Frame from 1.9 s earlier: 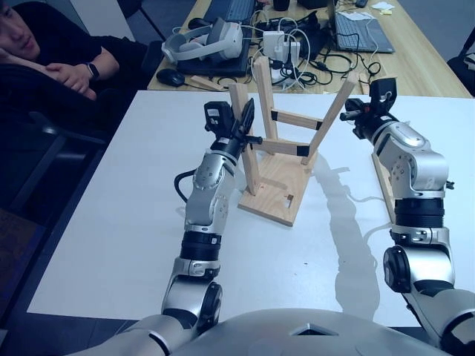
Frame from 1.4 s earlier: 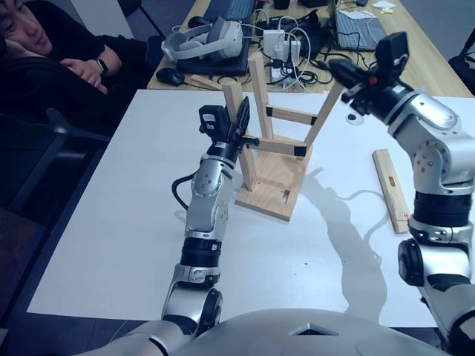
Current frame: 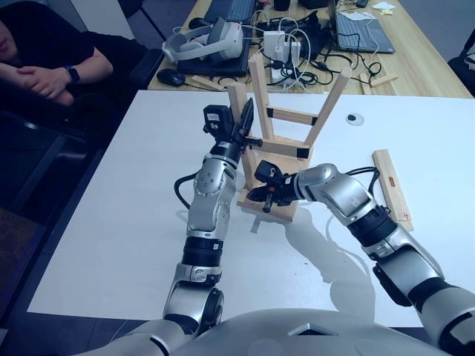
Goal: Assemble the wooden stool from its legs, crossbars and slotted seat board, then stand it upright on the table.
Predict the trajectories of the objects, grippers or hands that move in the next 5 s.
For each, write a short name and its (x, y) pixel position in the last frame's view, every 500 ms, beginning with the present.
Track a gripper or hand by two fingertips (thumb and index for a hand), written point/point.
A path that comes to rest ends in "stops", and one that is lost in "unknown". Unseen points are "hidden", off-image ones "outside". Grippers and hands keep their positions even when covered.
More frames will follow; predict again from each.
wooden stool seat with two braced legs: (286, 147) (294, 141) (304, 135) (314, 128) (312, 130) (312, 130) (311, 130) (304, 129) (298, 121) (287, 120) (286, 119)
wooden leg with attached crossbar: (254, 140) (258, 138) (264, 133) (272, 128) (269, 128) (276, 131) (281, 135) (275, 133) (272, 124) (260, 124) (258, 125)
left gripper: (233, 102)/(252, 97) (237, 102)/(256, 98) (244, 102)/(263, 97) (252, 100)/(273, 96) (245, 100)/(265, 96) (253, 102)/(273, 98) (258, 104)/(278, 102) (252, 106)/(270, 103) (250, 98)/(267, 95) (234, 111)/(258, 109) (227, 93)/(254, 91)
right gripper: (247, 197)/(249, 194) (240, 186)/(242, 184) (248, 187)/(250, 185) (266, 196)/(268, 193) (314, 247)/(315, 243) (318, 251)/(320, 247) (322, 253)/(323, 249) (325, 221)/(327, 218) (343, 139)/(345, 136) (395, 172)/(397, 168) (393, 199)/(396, 196)
human hand on the right: (18, 70)/(27, 86) (16, 70)/(25, 86) (17, 69)/(25, 85) (20, 67)/(27, 84) (19, 70)/(27, 85) (20, 70)/(27, 86) (21, 70)/(28, 86) (22, 72)/(29, 88) (20, 73)/(28, 89) (23, 72)/(32, 87) (40, 70)/(50, 85)

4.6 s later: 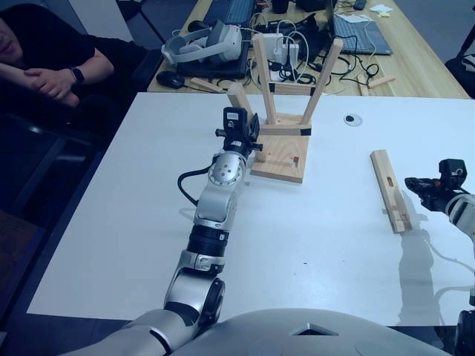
left gripper: (231, 114)/(257, 113) (226, 88)/(253, 86) (205, 45)/(233, 43) (205, 42)/(233, 40) (208, 46)/(236, 45) (209, 49)/(237, 47) (210, 51)/(238, 49) (212, 54)/(240, 51) (213, 58)/(242, 54) (213, 61)/(242, 56) (214, 63)/(242, 58)
right gripper: (405, 182)/(407, 179) (390, 203)/(393, 200) (397, 198)/(400, 195) (394, 194)/(397, 191) (387, 190)/(390, 187) (390, 195)/(393, 192) (393, 201)/(396, 198) (394, 198)/(396, 195) (395, 191)/(398, 188) (392, 188)/(395, 184) (386, 188)/(390, 184)
human hand on the right: (25, 72)/(33, 87) (44, 70)/(54, 85) (50, 68)/(61, 83) (62, 63)/(75, 77) (59, 64)/(73, 77) (45, 69)/(56, 83) (28, 73)/(36, 89) (14, 72)/(22, 88) (18, 71)/(25, 87) (56, 65)/(67, 76) (113, 55)/(127, 58)
human hand on the left: outside outside (4, 50)/(0, 41) (10, 44)/(0, 34) (6, 44)/(0, 34) outside outside outside outside outside (11, 42)/(0, 32)

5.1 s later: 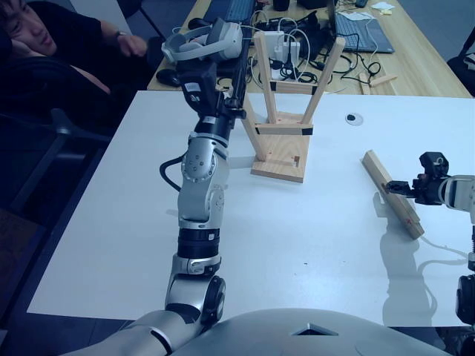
slotted wooden leg marked 4: (393, 194) (408, 191) (423, 190) (427, 192) (432, 191) (431, 126) (379, 27) (317, 44) (302, 49) (308, 47) (321, 91)
left gripper: (214, 63)/(242, 58) (215, 68)/(242, 63) (216, 72)/(242, 69) (215, 71)/(242, 68) (213, 66)/(240, 62) (183, 36)/(213, 32) (274, 7)/(304, 0) (288, 43)/(326, 35) (292, 56)/(320, 48) (295, 55)/(321, 49) (307, 110)/(322, 119)
right gripper: (385, 188)/(389, 184) (403, 184)/(407, 180) (416, 184)/(420, 181) (414, 196)/(424, 192) (422, 199)/(439, 196) (420, 147)/(443, 148) (366, 41)/(400, 24) (316, 79)/(343, 52) (303, 88)/(330, 64) (304, 111)/(334, 79) (314, 100)/(346, 71)
human hand on the right: (125, 53)/(140, 55) (154, 39)/(170, 31) (172, 31)/(188, 17) (174, 31)/(188, 17) (177, 33)/(191, 16) (177, 30)/(191, 14) (177, 27)/(189, 12) (171, 30)/(184, 21) (157, 36)/(176, 30) (135, 39)/(156, 40) (126, 42)/(148, 45)
human hand on the left: (11, 42)/(0, 32) (7, 43)/(0, 33) (3, 45)/(0, 35) (2, 45)/(0, 35) (5, 42)/(0, 33) (14, 36)/(0, 21) (9, 19)/(0, 7) (19, 6)/(11, 1) (16, 3)/(7, 0) (5, 5)/(1, 0) outside

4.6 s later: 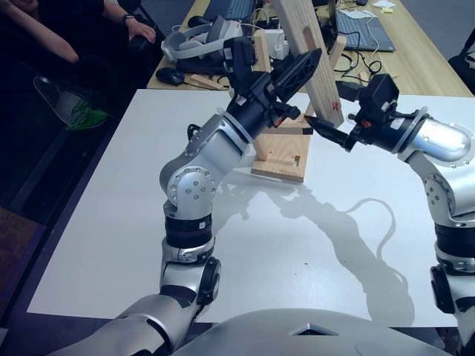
wooden stool seat with two braced legs: (286, 119) (286, 119) (286, 119) (286, 119) (286, 119) (286, 119) (291, 117) (295, 116) (296, 117) (295, 117) (290, 118)
wooden leg with attached crossbar: (257, 123) (257, 123) (257, 123) (257, 123) (257, 123) (257, 123) (269, 125) (281, 127) (284, 128) stops
slotted wooden leg marked 4: (310, 47) (324, 102) (323, 125) (330, 113) (358, 85) (391, 55) (377, 82) (361, 112) (361, 121) (361, 125) (345, 123)
left gripper: (295, 55)/(321, 49) (310, 124)/(323, 137) (308, 145)/(317, 161) (314, 136)/(324, 152) (255, 106)/(273, 115) (180, 72)/(207, 72) (212, 119)/(235, 122) (249, 164)/(269, 171) (245, 153)/(267, 159) (243, 151)/(264, 154) (242, 148)/(264, 151)
right gripper: (305, 117)/(335, 83) (317, 96)/(349, 68) (314, 96)/(348, 74) (320, 77)/(354, 61) (366, 44)/(397, 38) (421, 10)/(447, 14) (406, 43)/(430, 48) (385, 80)/(405, 86) (381, 90)/(402, 98) (383, 96)/(402, 101) (354, 96)/(373, 93)
human hand on the right: (131, 39)/(151, 42) (125, 43)/(148, 46) (134, 44)/(156, 41) (145, 41)/(165, 32) (146, 58)/(161, 51) (145, 80)/(152, 77) (141, 87)/(148, 85) (139, 90)/(145, 88) stops
human hand on the left: (2, 5)/(0, 0) outside (4, 5)/(0, 0) (24, 6)/(18, 0) outside outside outside (20, 7)/(12, 0) (33, 6)/(26, 0) (41, 6)/(34, 0) (27, 10)/(19, 0)

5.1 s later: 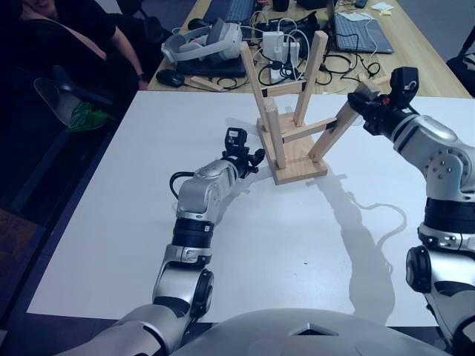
wooden stool seat with two braced legs: (289, 119) (282, 122) (278, 123) (278, 124) (278, 123) (277, 122) (277, 122) (277, 123) (279, 122) (284, 119) (294, 115)
slotted wooden leg marked 4: (342, 122) (338, 119) (333, 119) (332, 121) (333, 121) (333, 120) (333, 120) (334, 121) (337, 120) (342, 119) (350, 119)
left gripper: (242, 148)/(263, 151) (246, 145)/(268, 148) (246, 146)/(268, 149) (247, 146)/(267, 150) (247, 147)/(268, 151) (242, 142)/(262, 144) (228, 129)/(249, 128) (215, 116)/(235, 113) (128, 80)/(147, 80) (82, 62)/(100, 62) (96, 69)/(114, 66)
right gripper: (349, 96)/(367, 91) (341, 93)/(360, 86) (334, 95)/(354, 89) (332, 105)/(352, 97) (325, 112)/(341, 106) (315, 112)/(324, 110) (305, 122)/(312, 119) (295, 132)/(301, 128) (211, 96)/(215, 91) (185, 77)/(188, 72) (247, 82)/(251, 78)
human hand on the right: (140, 91)/(147, 88) (133, 99)/(141, 94) (129, 103)/(136, 100) (134, 100)/(140, 96) (142, 92)/(148, 89) outside outside (145, 90)/(150, 85) (147, 87)/(153, 82) stops
human hand on the left: (25, 11)/(16, 0) (2, 13)/(0, 0) (2, 16)/(0, 2) (12, 16)/(8, 2) (28, 13)/(20, 0) outside outside (46, 10)/(40, 0) (48, 7)/(43, 0) stops

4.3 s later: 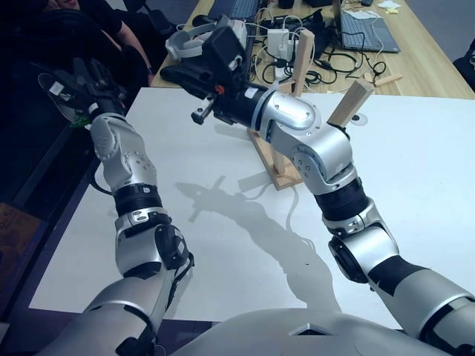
wooden stool seat with two braced legs: (280, 121) (290, 117) (300, 112) (310, 108) (313, 114) (312, 113) (312, 113) (311, 113) (303, 115) (297, 117) (296, 117)
wooden leg with attached crossbar: (282, 137) (281, 130) (280, 122) (278, 115) (290, 123) (289, 123) (289, 123) (287, 123) (287, 127) (289, 129) (289, 130)
slotted wooden leg marked 4: (339, 119) (347, 119) (355, 119) (363, 119) (370, 117) (370, 116) (370, 116) (369, 118) (365, 113) (363, 109) (362, 108)
left gripper: (76, 59)/(94, 60) (91, 66)/(108, 64) (105, 73)/(122, 68) (119, 80)/(136, 72) (168, 92)/(191, 90) (249, 154)/(257, 155) (256, 159)/(262, 161) (261, 161)/(267, 163) (264, 166)/(270, 168) (258, 165)/(265, 167) (250, 159)/(256, 160)
right gripper: (160, 74)/(163, 70) (222, 80)/(226, 75) (285, 86)/(289, 81) (347, 92)/(352, 87) (409, 0)/(419, 0) (460, 73)/(467, 70) (395, 132)/(399, 129) (363, 152)/(366, 149) (340, 157)/(343, 154) (347, 153)/(350, 150) (375, 136)/(379, 133)
human hand on the left: (50, 5)/(45, 0) (50, 5)/(45, 0) (50, 5)/(45, 0) (50, 5)/(45, 0) (50, 5)/(45, 0) (47, 7)/(41, 0) (47, 7)/(41, 0) (47, 7)/(41, 0) (48, 6)/(42, 0) (47, 6)/(41, 0) (37, 8)/(31, 0)

